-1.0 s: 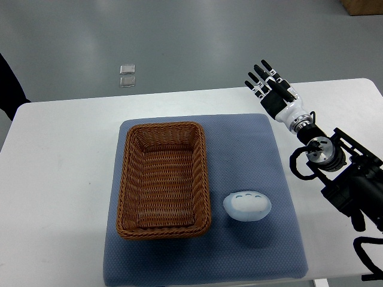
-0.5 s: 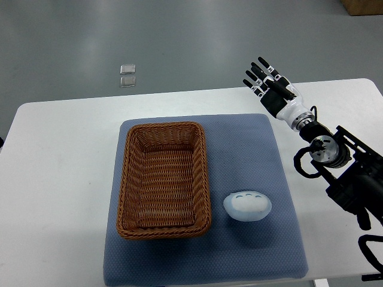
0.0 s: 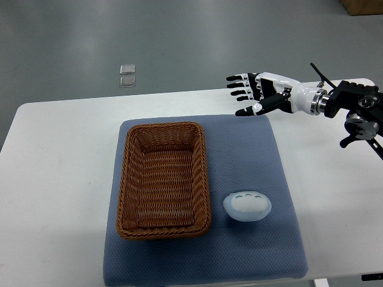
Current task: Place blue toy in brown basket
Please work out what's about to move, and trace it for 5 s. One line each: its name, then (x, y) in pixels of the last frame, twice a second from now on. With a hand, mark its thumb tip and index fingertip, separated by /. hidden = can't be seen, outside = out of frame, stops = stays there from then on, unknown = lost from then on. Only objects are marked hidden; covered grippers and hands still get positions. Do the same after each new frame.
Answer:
pale blue plush toy: (247, 206) (247, 206) (247, 206) (247, 206) (246, 206) (248, 203) (247, 170) (205, 143) (174, 163) (154, 176) (158, 174)
black and white robot hand: (236, 114)/(227, 78) (260, 171)/(232, 138) (262, 208)/(230, 175) (260, 216)/(229, 183) (257, 224)/(229, 190) (253, 215)/(237, 191) (250, 176)/(239, 155) (208, 150)/(198, 127) (176, 171)/(166, 148) (160, 189)/(141, 166) (174, 172)/(149, 137)

